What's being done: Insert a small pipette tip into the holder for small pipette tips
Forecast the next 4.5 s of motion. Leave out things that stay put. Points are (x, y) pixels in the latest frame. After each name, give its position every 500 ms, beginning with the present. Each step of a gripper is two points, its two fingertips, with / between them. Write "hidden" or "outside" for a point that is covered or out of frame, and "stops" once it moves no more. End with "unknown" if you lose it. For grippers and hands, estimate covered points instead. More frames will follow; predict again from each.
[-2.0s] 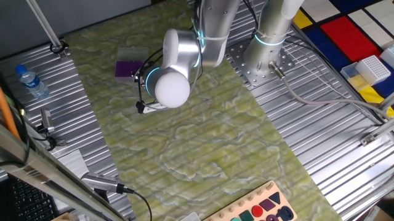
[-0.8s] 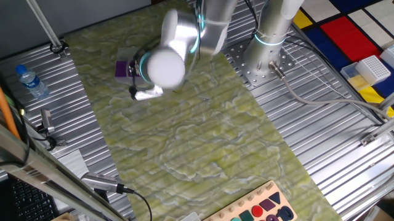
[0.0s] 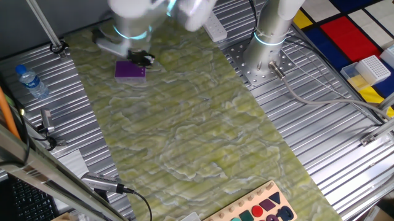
small clear pipette tip: (152, 64) (144, 68) (137, 72) (129, 76) (135, 81) (137, 88) (135, 91) (135, 89) (137, 87) (137, 87)
gripper: (138, 67)/(138, 67) (133, 73)/(133, 73) (129, 76)/(129, 76) (129, 77)/(129, 77) (134, 84)/(134, 84) (136, 88)/(136, 88) (134, 91)/(134, 91) (137, 88)/(137, 88) (138, 87)/(138, 87) unknown

